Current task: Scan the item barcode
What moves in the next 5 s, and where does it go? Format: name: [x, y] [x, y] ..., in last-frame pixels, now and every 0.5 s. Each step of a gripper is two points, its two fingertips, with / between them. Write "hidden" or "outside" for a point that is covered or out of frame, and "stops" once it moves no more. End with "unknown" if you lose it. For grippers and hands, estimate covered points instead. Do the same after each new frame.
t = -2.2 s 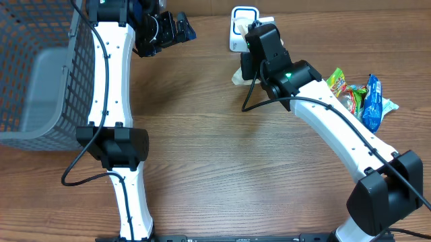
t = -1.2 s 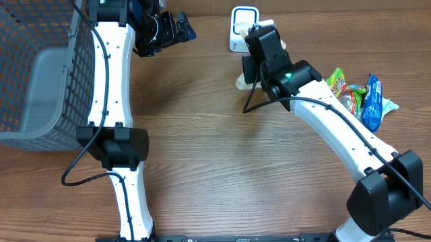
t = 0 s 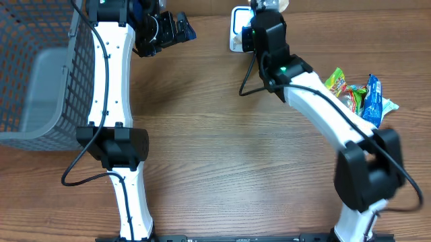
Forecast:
translucent white pouch: [260, 21] [257, 22] [254, 24] [277, 34] [317, 50] [357, 66] [368, 87] [355, 108] [350, 111] stops
robot's right gripper: [258, 20]/[258, 20] [253, 26]/[253, 26] [253, 26]/[253, 26] [252, 32]/[252, 32] [254, 49]/[254, 49] [354, 57]/[354, 57] [384, 81]/[384, 81] [364, 84]/[385, 94] [360, 72]/[389, 87] [387, 111]/outside [388, 126]/outside

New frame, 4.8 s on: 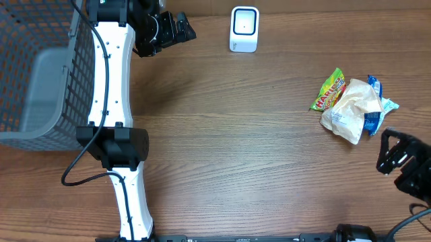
robot's left gripper: [162, 48]/[191, 36] [162, 48]/[191, 36] [162, 48]/[191, 36] [162, 48]/[191, 36] [162, 48]/[191, 36] [162, 48]/[191, 36] [133, 22]/[173, 16] [121, 68]/[165, 73] [114, 116]/[157, 120] [123, 134]/[163, 138] [131, 139]/[167, 144]
robot's right gripper: [386, 133]/outside [394, 102]/outside [351, 118]/[389, 122] [333, 132]/[367, 136] stops

